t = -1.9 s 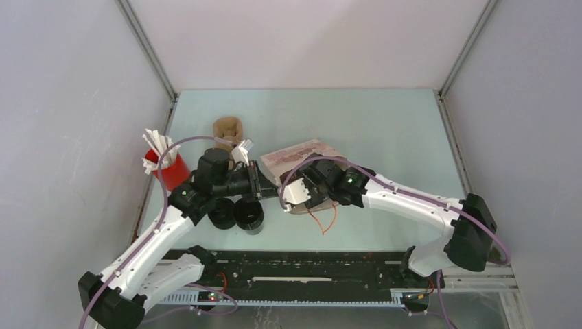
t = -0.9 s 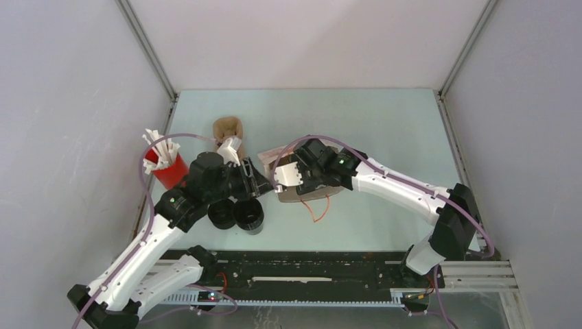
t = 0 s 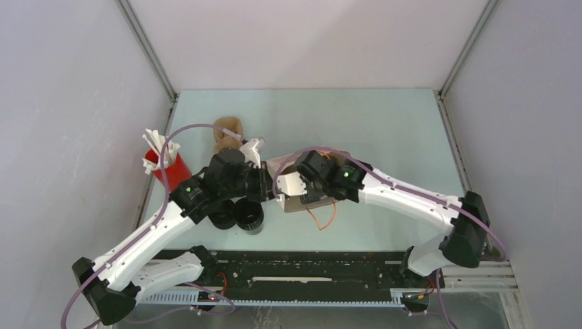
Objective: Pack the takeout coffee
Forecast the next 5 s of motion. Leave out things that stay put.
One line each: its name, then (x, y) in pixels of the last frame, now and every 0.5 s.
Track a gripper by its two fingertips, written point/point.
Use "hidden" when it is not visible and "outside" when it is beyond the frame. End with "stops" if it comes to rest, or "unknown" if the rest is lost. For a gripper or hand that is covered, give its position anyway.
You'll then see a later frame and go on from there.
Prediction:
paper bag with orange handles: (308, 180) (320, 186) (313, 179) (316, 177) (322, 177) (325, 178) (325, 178) (319, 172) (322, 180) (325, 179) (329, 178)
robot's left gripper: (284, 192)/(284, 192) (293, 206)/(293, 206) (287, 209)/(287, 209) (299, 208)/(299, 208) (304, 200)/(304, 200) (303, 198)/(303, 198) (304, 198)/(304, 198) (302, 189)/(302, 189) (313, 201)/(313, 201) (309, 205)/(309, 205) (295, 177)/(295, 177)
robot's right gripper: (322, 185)/(318, 165) (332, 208)/(325, 188) (323, 196)/(316, 178) (343, 195)/(337, 176) (342, 197)/(338, 177) (339, 185)/(336, 165) (339, 185)/(333, 165) (327, 176)/(321, 157) (341, 193)/(334, 172) (357, 213)/(350, 191) (339, 195)/(338, 173)

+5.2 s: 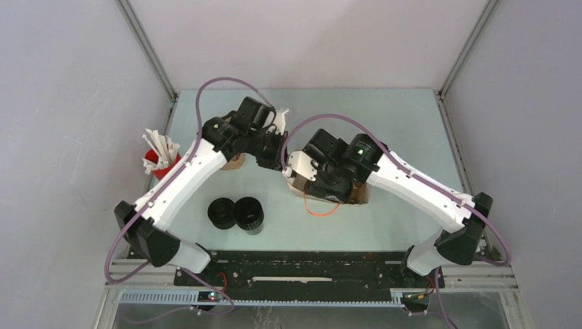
paper bag with orange handles: (331, 178) (331, 177) (331, 177) (331, 176) (332, 173) (336, 165) (334, 166) (329, 166) (327, 168) (321, 161) (325, 160)
black lidded coffee cup: (335, 188) (334, 182) (333, 175) (334, 173) (337, 175) (340, 176) (335, 169) (329, 169) (329, 178) (328, 181) (329, 173)
robot's left gripper: (290, 171)/(290, 171) (273, 152)/(287, 152) (287, 152)/(298, 145) (300, 182)/(308, 166) (304, 174)/(304, 174) (305, 147)/(305, 147) (302, 153)/(302, 153) (296, 163)/(296, 163) (296, 166)/(296, 166) stops
robot's right gripper: (333, 195)/(336, 174) (322, 184)/(332, 166) (325, 176)/(339, 159) (324, 176)/(339, 160) (327, 178)/(341, 161) (333, 179)/(350, 164) (327, 166)/(346, 154) (322, 170)/(339, 158) (325, 184)/(342, 170) (328, 186)/(343, 172) (327, 173)/(344, 161)

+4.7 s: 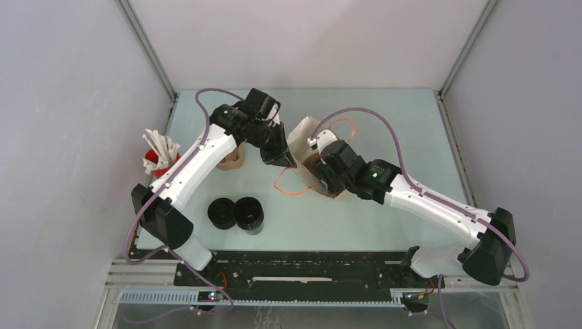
paper bag with orange handles: (321, 159) (327, 160) (327, 158) (326, 162) (325, 161) (329, 165) (327, 163) (325, 161) (325, 161) (325, 161) (306, 146)
black lidded coffee cup: (328, 178) (329, 169) (328, 163) (327, 154) (330, 129) (345, 81) (365, 91) (389, 116) (405, 133) (413, 142) (408, 143)
robot's left gripper: (296, 167)/(296, 167) (298, 165)/(298, 165) (293, 157)/(293, 157) (300, 152)/(300, 152) (298, 151)/(298, 151) (295, 142)/(295, 142) (275, 126)/(292, 110) (315, 128)/(339, 135) (345, 157)/(360, 166) (347, 168)/(347, 168) (316, 115)/(316, 115)
robot's right gripper: (327, 177)/(343, 164) (323, 164)/(341, 151) (322, 159)/(340, 147) (322, 151)/(342, 138) (326, 142)/(347, 130) (334, 90)/(360, 81) (366, 100)/(391, 96) (390, 114)/(414, 115) (408, 138)/(433, 141) (414, 142)/(439, 145) (409, 143)/(433, 145)

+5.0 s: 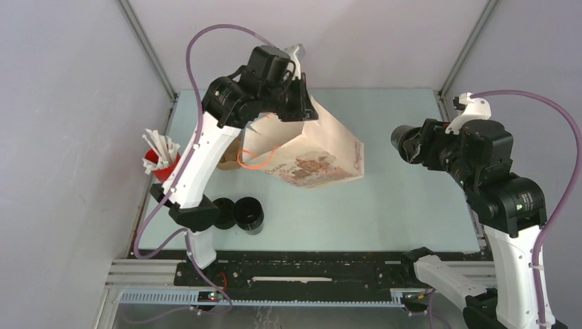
paper bag with orange handles: (305, 145) (297, 159) (292, 151) (301, 160) (321, 171) (323, 171) (323, 170) (321, 162) (319, 155) stops
black lidded coffee cup: (407, 143) (404, 141) (400, 140) (397, 141) (391, 145) (391, 146) (395, 142) (392, 134) (386, 124) (331, 125) (315, 143)
brown pulp cup carrier: hidden hidden hidden hidden (320, 184) (320, 184) (320, 181) (322, 167) (323, 154) (318, 161) (315, 164)
robot's left gripper: (317, 116)/(317, 116) (312, 136)/(312, 136) (306, 129)/(306, 129) (316, 139)/(316, 139) (290, 123)/(314, 124) (265, 155)/(284, 139) (287, 157)/(296, 148) (289, 137)/(289, 137) (291, 135)/(291, 135) (290, 132)/(290, 132) (285, 141)/(285, 141)
robot's right gripper: (409, 143)/(433, 145) (405, 141)/(429, 143) (403, 140)/(426, 142) (400, 140)/(423, 142) (393, 144)/(415, 145) (392, 145)/(414, 146) (397, 142)/(420, 144) (399, 131)/(423, 133) (391, 126)/(414, 127) (343, 118)/(363, 110) (316, 151)/(337, 136)

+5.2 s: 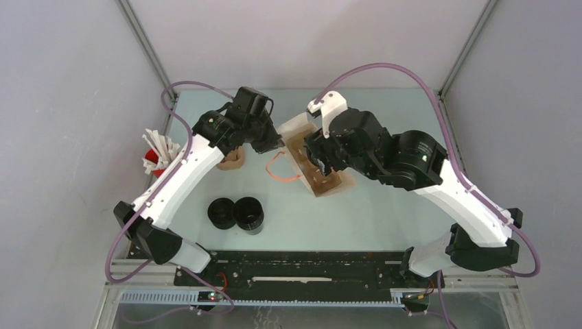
paper bag with orange handles: (316, 154) (318, 157) (317, 157) (314, 157) (311, 158) (311, 158) (312, 160) (310, 159) (309, 158) (306, 157) (305, 152)
black lidded coffee cup: (318, 150) (304, 154) (303, 154) (305, 158) (311, 168) (308, 164) hidden hidden hidden hidden hidden
brown pulp cup carrier: (314, 163) (317, 165) (317, 167) (316, 167) (312, 167) (309, 164) (309, 164) (307, 162) (305, 160) (302, 158) (300, 153)
robot's left gripper: (283, 144)/(283, 144) (284, 145)/(284, 145) (284, 146)/(284, 146) (282, 150)/(282, 150) (280, 152)/(280, 152) (282, 146)/(282, 146) (281, 150)/(281, 150) (280, 150)/(280, 150) (280, 150)/(280, 150) (278, 151)/(278, 151) (275, 152)/(275, 152)
robot's right gripper: (316, 155)/(336, 140) (300, 157)/(319, 143) (307, 167)/(325, 154) (298, 159)/(316, 146) (310, 171)/(327, 158) (307, 162)/(324, 149) (309, 164)/(326, 151) (316, 173)/(332, 161) (312, 166)/(328, 154) (311, 169)/(327, 158) (307, 164)/(322, 153)

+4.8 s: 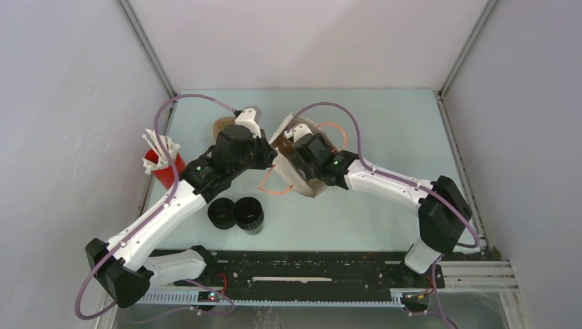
paper bag with orange handles: (305, 155) (305, 148) (310, 148) (316, 159) (314, 164) (309, 164) stops
black lidded coffee cup: hidden hidden hidden (324, 182) (318, 177) (312, 173) (311, 171) (311, 173) stops
brown pulp cup carrier: (301, 156) (298, 150) (303, 153) (311, 166) (309, 173) stops
robot's left gripper: (276, 152)/(276, 152) (275, 153)/(275, 153) (282, 156)/(282, 156) (291, 165)/(291, 165) (293, 168)/(293, 168) (282, 165)/(282, 165) (277, 166)/(277, 166) stops
robot's right gripper: (308, 167)/(323, 156) (306, 163)/(321, 152) (307, 166)/(321, 155) (318, 179)/(332, 166) (321, 190)/(334, 177) (314, 188)/(327, 175) (312, 188)/(324, 176) (307, 187)/(320, 174) (311, 189)/(324, 177) stops

